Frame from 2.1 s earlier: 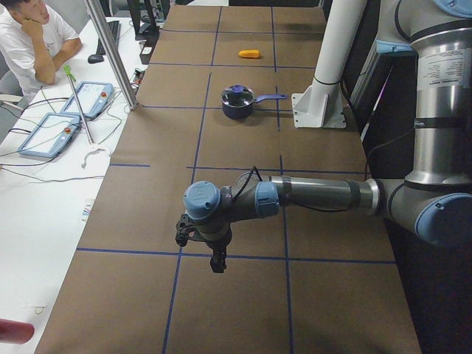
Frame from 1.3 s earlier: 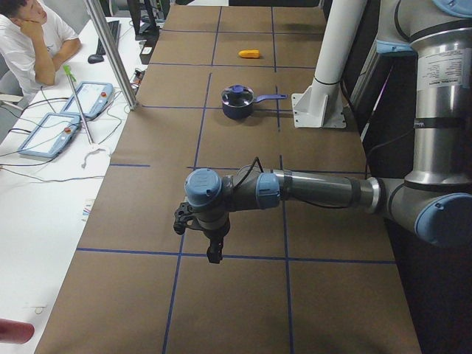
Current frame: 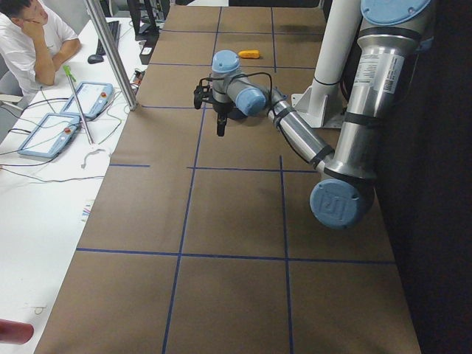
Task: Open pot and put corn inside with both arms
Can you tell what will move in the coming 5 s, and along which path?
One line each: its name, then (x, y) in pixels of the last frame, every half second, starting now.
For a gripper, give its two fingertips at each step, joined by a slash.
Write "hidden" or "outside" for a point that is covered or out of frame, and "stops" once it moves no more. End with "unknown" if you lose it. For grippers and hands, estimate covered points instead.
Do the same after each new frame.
glass lid with blue knob: (237, 95) (237, 95) (237, 95) (238, 95) (238, 95) (239, 94) (238, 95) (231, 102) (232, 115) (236, 130) (238, 137)
robot's left gripper: (221, 135)/(223, 118) (233, 104)/(231, 89) (233, 93)/(231, 81) (235, 97)/(233, 85) (237, 96)/(235, 86) (239, 95)/(238, 87) (240, 89)/(239, 81) (230, 97)/(230, 88) (227, 124)/(229, 115) (234, 137)/(235, 128) (235, 137)/(236, 124)

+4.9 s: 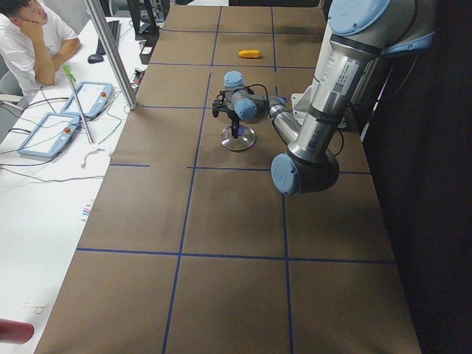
yellow corn cob: (249, 54) (249, 54) (249, 54) (249, 54) (249, 54) (249, 54) (248, 54) (244, 55) (242, 63) (241, 79) (240, 95)
robot's left gripper: (236, 138)/(237, 127) (225, 137)/(229, 123) (199, 184)/(210, 168) (201, 247)/(208, 220) (216, 265)/(220, 236) (216, 265)/(221, 237) (215, 265)/(220, 236) (215, 264)/(220, 236) stops
robot's right gripper: (239, 5)/outside (237, 4)/outside (236, 7)/(234, 2) (237, 17)/(236, 12) (242, 38)/(242, 31) (247, 55)/(247, 47) (248, 59)/(248, 53) (248, 59)/(248, 56) (235, 65)/(235, 62) (230, 82)/(230, 78) (232, 93)/(233, 87)

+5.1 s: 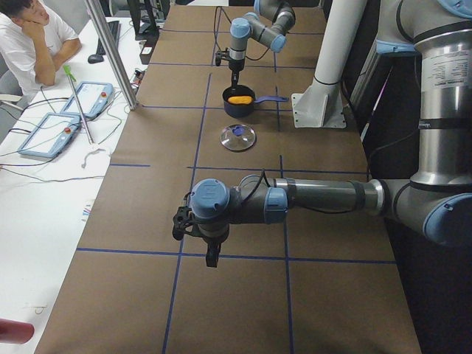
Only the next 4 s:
robot's left gripper: (215, 260)/(220, 232) (215, 260)/(219, 232) (220, 265)/(224, 237) (225, 268)/(229, 241) stops
robot's right gripper: (233, 93)/(234, 86) (225, 82)/(225, 73) (208, 44)/(206, 36) (222, 17)/(218, 10) (244, 10)/(241, 4) stops

